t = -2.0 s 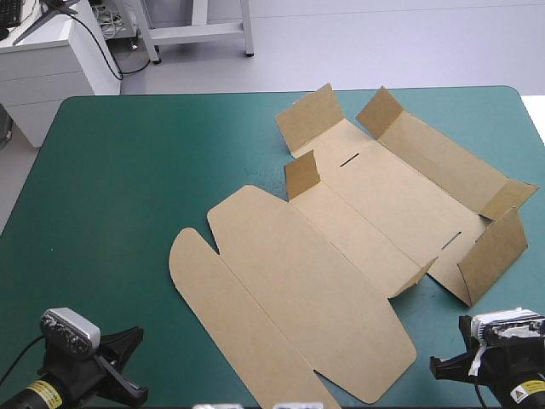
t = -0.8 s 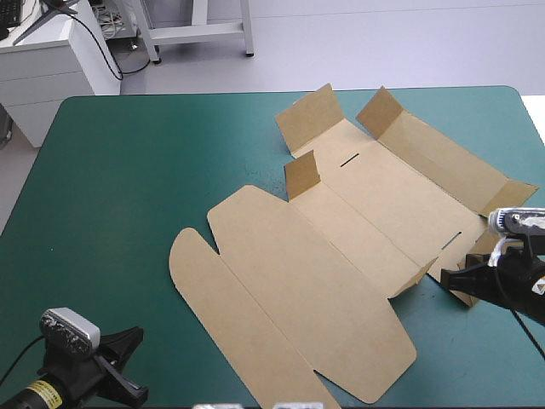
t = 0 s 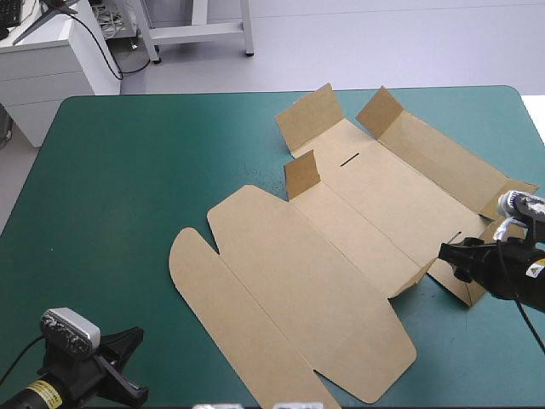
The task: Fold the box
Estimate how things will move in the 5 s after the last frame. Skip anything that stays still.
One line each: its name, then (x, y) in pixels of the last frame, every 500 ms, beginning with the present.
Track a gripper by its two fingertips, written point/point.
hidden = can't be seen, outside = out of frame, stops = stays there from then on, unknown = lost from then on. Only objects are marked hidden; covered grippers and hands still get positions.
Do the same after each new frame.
brown cardboard box: (349, 249) (349, 249) (349, 249) (349, 249) (349, 249) (349, 249) (349, 249) (352, 249) (359, 249) (337, 237) (282, 242)
right gripper: (455, 273)/(467, 242) (434, 272)/(454, 267) (414, 270)/(442, 291) (414, 267)/(438, 287) (414, 264)/(434, 283) (413, 267)/(431, 286) (413, 278)/(425, 289) (420, 272)/(426, 276) (435, 262)/(440, 265) (410, 207)/(415, 208) (336, 181)/(339, 178)

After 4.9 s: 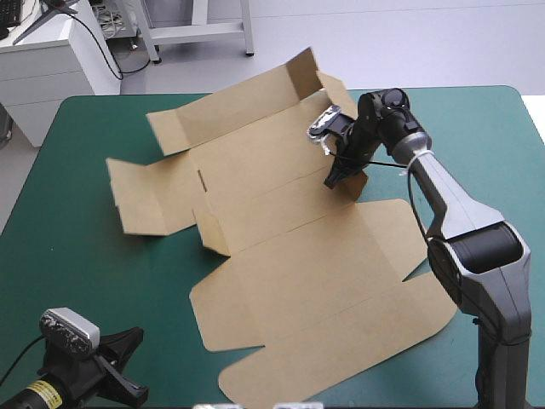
brown cardboard box: (282, 236) (284, 267) (281, 280) stops
left gripper: (141, 332)/(145, 395) (146, 335)/(148, 396) (149, 337)/(149, 397) (150, 337)/(149, 397) (150, 337)/(149, 397) (150, 337)/(149, 397) (150, 337)/(149, 397) (157, 302)/(159, 352) (142, 229)/(161, 249) (87, 226)/(100, 216) (82, 237)/(84, 226)
right gripper: (344, 180)/(347, 177) (306, 187)/(307, 183) (284, 189)/(284, 184) (284, 191)/(286, 178) (305, 179)/(310, 154) (405, 157)/(430, 122) (466, 229)/(508, 203) (464, 295)/(503, 273) (456, 306)/(490, 283) (453, 311)/(486, 284) (448, 317)/(479, 287)

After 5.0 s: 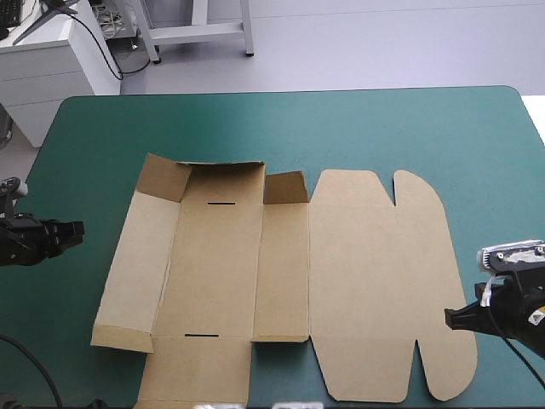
brown cardboard box: (282, 283) (282, 283) (282, 283) (283, 283) (284, 283) (284, 283) (285, 283) (287, 281) (303, 282) (335, 271) (367, 270)
left gripper: (82, 239)/(83, 228) (103, 272)/(112, 263) (120, 290)/(134, 284) (143, 296)/(158, 293) (143, 292)/(154, 291) (143, 289)/(150, 289) (144, 285)/(149, 285) (149, 263)/(154, 264) (178, 217)/(183, 220) (258, 171)/(261, 175) (315, 159)/(317, 164)
right gripper: (448, 318)/(478, 287) (446, 318)/(475, 287) (443, 321)/(471, 290) (442, 325)/(468, 296) (441, 325)/(468, 297) (440, 325)/(468, 297) (440, 325)/(468, 297) (440, 325)/(468, 297) (440, 326)/(467, 298) (439, 331)/(467, 303) (439, 331)/(466, 303)

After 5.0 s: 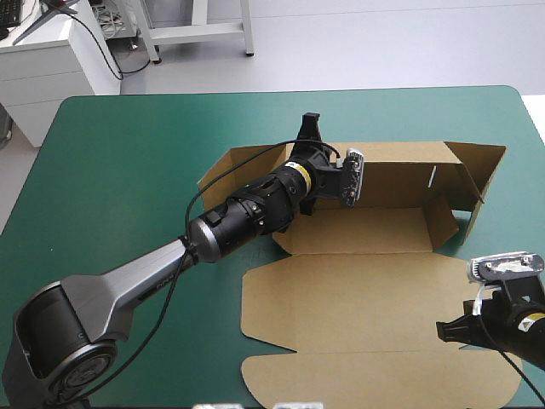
brown cardboard box: (366, 270) (381, 271) (387, 271) stops
left gripper: (313, 159)/(315, 164) (345, 162)/(346, 166) (355, 164)/(356, 168) (355, 164)/(356, 168) (355, 164)/(356, 168) stops
right gripper: (439, 331)/(467, 303) (438, 330)/(464, 303) (437, 329)/(461, 302) (434, 327)/(451, 301) (433, 317)/(438, 292) (457, 245)/(468, 224) (469, 164)/(475, 136) (496, 131)/(488, 123) (497, 142)/(491, 137) (508, 158)/(503, 153) (499, 170)/(495, 164)

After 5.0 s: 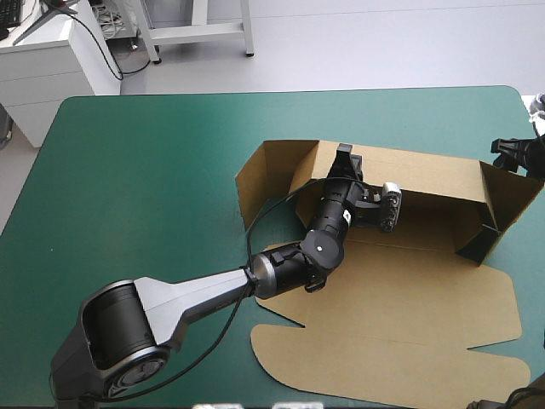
right gripper: (498, 170)/(494, 164) (521, 180)/(517, 174) (518, 183)/(515, 178) (504, 193)/(501, 188) (485, 215)/(486, 208) (475, 228)/(477, 221) (467, 234)/(467, 226) (463, 228)/(462, 221) (463, 215)/(462, 207) (459, 211)/(459, 203) (456, 212)/(456, 205)

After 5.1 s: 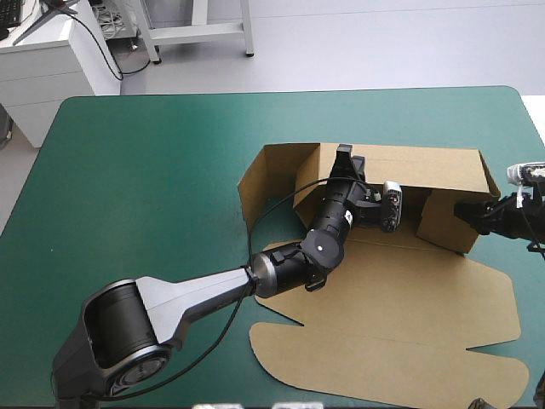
brown cardboard box: (383, 271) (384, 270) (386, 269) (381, 270) (371, 272) (360, 273) (346, 269) (334, 274) (323, 277) (319, 274) (315, 270)
left gripper: (358, 158)/(359, 162) (358, 158)/(359, 162) (357, 158)/(358, 162) (358, 158)/(358, 169) (366, 161)/(364, 189) (338, 156)/(352, 197) (152, 105)/(228, 144) (68, 129)/(139, 138) (89, 153)/(134, 164) (93, 159)/(136, 170) (96, 164)/(138, 177)
right gripper: (455, 213)/(455, 206) (459, 205)/(458, 198) (461, 198)/(460, 191) (452, 195)/(451, 188) (434, 190)/(434, 183) (428, 186)/(428, 179) (422, 177)/(423, 171) (396, 183)/(397, 177) (377, 178)/(378, 172) (377, 158)/(374, 152) (377, 137)/(371, 132)

